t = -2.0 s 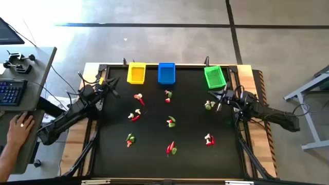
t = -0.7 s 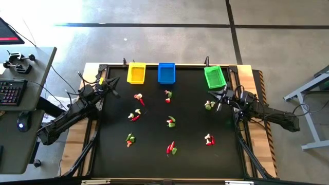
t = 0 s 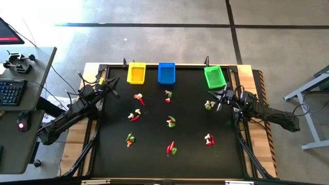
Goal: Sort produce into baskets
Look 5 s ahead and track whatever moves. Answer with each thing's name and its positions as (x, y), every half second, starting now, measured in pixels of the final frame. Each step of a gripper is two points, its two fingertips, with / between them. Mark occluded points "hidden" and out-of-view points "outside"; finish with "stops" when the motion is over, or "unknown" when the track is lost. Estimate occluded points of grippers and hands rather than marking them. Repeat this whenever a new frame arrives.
green plastic basket: (215, 77) (215, 77) (215, 77) (215, 77) (215, 77) (215, 77) (215, 77) (213, 77) (209, 77) stops
right gripper: (208, 91)/(209, 93) (208, 91)/(209, 93) (209, 91)/(209, 92) (210, 88)/(210, 90) (205, 84)/(205, 86) (207, 82)/(207, 84) (211, 76)/(210, 77) (208, 75)/(208, 77) (204, 71)/(204, 73) (206, 70)/(205, 71) (196, 70)/(195, 72)

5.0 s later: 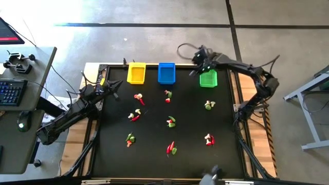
small green pepper: (170, 95) (170, 95) hidden hidden hidden hidden (167, 77) (167, 73) (168, 68) hidden hidden
right gripper: (196, 70)/(195, 72) (176, 85)/(177, 90) (169, 91)/(169, 96) (170, 92)/(170, 97) (170, 92)/(170, 96) (170, 88)/(170, 92) (168, 79)/(168, 83) (168, 71)/(167, 75) (168, 67)/(167, 70) (169, 69)/(167, 72) (167, 69)/(164, 75)

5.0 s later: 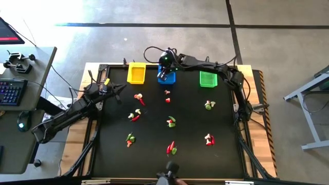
pale mushroom with white stem: (139, 96) (139, 96) (139, 96) (139, 96) (140, 96) (140, 96) (144, 92) (151, 83) (153, 81) (154, 82) (154, 83)
left gripper: (126, 84)/(126, 86) (130, 87)/(129, 88) (133, 88)/(133, 90) (137, 91)/(136, 94) (139, 93)/(138, 97) (140, 94)/(138, 98) (144, 92)/(143, 94) (150, 82)/(149, 84) (152, 80)/(152, 82) stops
right gripper: (167, 69)/(164, 75) (163, 71)/(162, 77) (175, 76)/(176, 82) (179, 78)/(180, 83) (179, 78)/(180, 83) (178, 79)/(180, 84) (177, 80)/(178, 85) (168, 85)/(169, 87) (157, 87)/(160, 89) (155, 83)/(156, 87) (156, 81)/(155, 86)

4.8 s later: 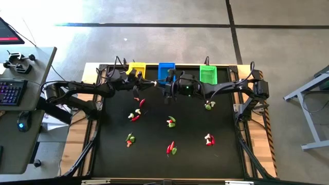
pale mushroom with white stem: (154, 83) (155, 83) (172, 77) (182, 72) hidden hidden (207, 75) stops
left gripper: (154, 82)/(153, 84) (154, 81)/(153, 85) (154, 80)/(154, 84) (154, 79)/(154, 83) (154, 80)/(154, 84) (154, 81)/(154, 85) (154, 80)/(154, 85) (153, 81)/(154, 86) (154, 87)/(154, 91) (150, 97)/(150, 100) (137, 111)/(139, 115)
right gripper: (156, 81)/(155, 86) (156, 83)/(156, 85) (173, 75)/(172, 78) (191, 70)/(190, 73) (205, 70)/(203, 72) (206, 71)/(204, 74) (203, 69)/(201, 73) (190, 77)/(188, 82) (180, 89)/(179, 93) (177, 93)/(176, 96) (177, 93)/(176, 96)

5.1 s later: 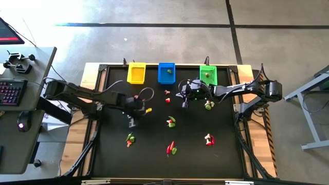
curved red chili pepper: hidden hidden hidden hidden (143, 90) (139, 78) (140, 75) (141, 76) stops
left gripper: (135, 114)/(137, 118) (134, 116)/(137, 120) (134, 117)/(136, 120) (135, 114)/(137, 117) (141, 95)/(143, 97) (138, 78)/(141, 77) (138, 76)/(141, 74) (143, 80)/(145, 79) (148, 83)/(148, 86) (150, 89)/(149, 93) (150, 92)/(150, 95)
right gripper: (177, 93)/(176, 96) (177, 93)/(176, 96) (177, 93)/(176, 96) (177, 93)/(176, 96) (177, 93)/(176, 96) (177, 93)/(176, 95) (177, 90)/(175, 93) (176, 93)/(174, 96) (175, 96)/(173, 101) (170, 98)/(169, 103) (168, 98)/(166, 103)

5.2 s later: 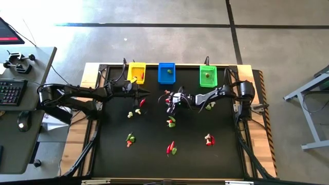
red-capped mushroom: (168, 100) (170, 97) (175, 91) hidden hidden hidden hidden (205, 72) stops
left gripper: (151, 91)/(150, 95) (151, 91)/(150, 94) (151, 91)/(150, 94) (151, 90)/(150, 93) (151, 90)/(150, 93) (151, 90)/(150, 93) (151, 94)/(150, 97) (149, 100)/(149, 103) (140, 112)/(138, 115) (130, 125)/(128, 128) (122, 135)/(120, 138)
right gripper: (168, 98)/(167, 103) (171, 95)/(170, 98) (186, 84)/(185, 87) (203, 74)/(202, 77) (205, 72)/(204, 75) (205, 70)/(203, 75) (193, 82)/(191, 86) (183, 91)/(181, 95) (183, 94)/(181, 97) (182, 96)/(181, 99) (182, 98)/(180, 101)

